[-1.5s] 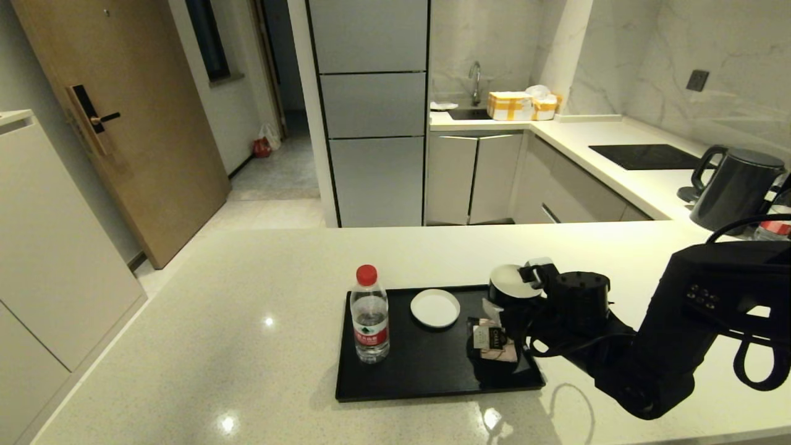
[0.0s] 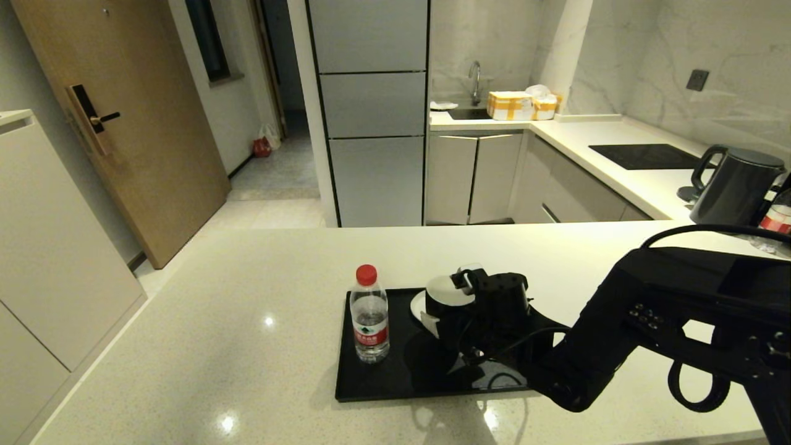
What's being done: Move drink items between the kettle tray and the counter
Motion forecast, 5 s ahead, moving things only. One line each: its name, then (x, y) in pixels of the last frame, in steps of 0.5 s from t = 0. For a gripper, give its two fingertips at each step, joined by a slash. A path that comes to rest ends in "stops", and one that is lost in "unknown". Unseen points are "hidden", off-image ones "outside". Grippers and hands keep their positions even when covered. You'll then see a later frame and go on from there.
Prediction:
black cup with white interior: (450, 303) (446, 299) (440, 298) stops
robot's right gripper: (425, 319)/(462, 306) (420, 314)/(457, 302) (416, 313)/(452, 301) (414, 308)/(450, 297) (413, 307)/(449, 296) (414, 309)/(449, 298) (418, 307)/(453, 297) (418, 309)/(456, 298) stops

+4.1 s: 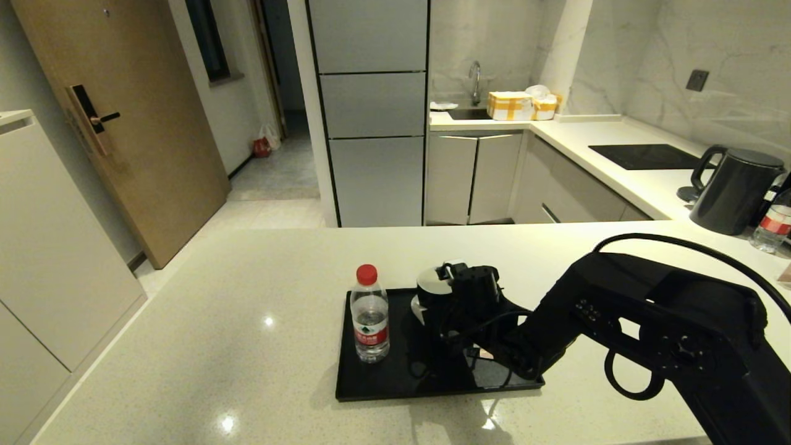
robot's right gripper: (416, 309)/(457, 297) (417, 311)/(458, 298) (418, 313)/(461, 300) (422, 317)/(465, 305) (427, 326)/(472, 311) (455, 322)/(485, 312) (560, 273)/(562, 273) (740, 183)/(742, 183) outside outside outside

